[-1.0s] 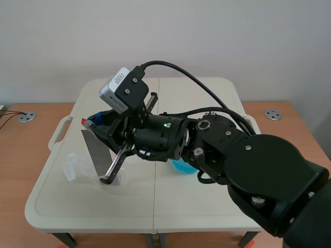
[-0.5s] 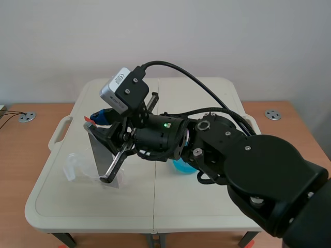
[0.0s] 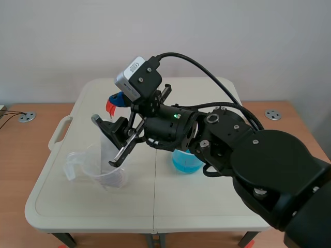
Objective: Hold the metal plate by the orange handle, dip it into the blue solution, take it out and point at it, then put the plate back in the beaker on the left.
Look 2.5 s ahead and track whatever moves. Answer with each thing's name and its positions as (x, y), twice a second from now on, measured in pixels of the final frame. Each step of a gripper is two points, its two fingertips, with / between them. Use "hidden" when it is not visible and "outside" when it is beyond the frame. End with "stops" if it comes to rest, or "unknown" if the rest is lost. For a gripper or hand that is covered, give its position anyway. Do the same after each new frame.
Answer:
robot's left gripper: outside outside outside outside/(21, 191) (19, 116)/(64, 138) (36, 93)/(80, 116)
robot's right gripper: (100, 115)/(115, 100) (106, 106)/(132, 84) (131, 117)/(164, 89) (169, 126)/(209, 95) (200, 153)/(245, 121) (202, 147)/(247, 117)

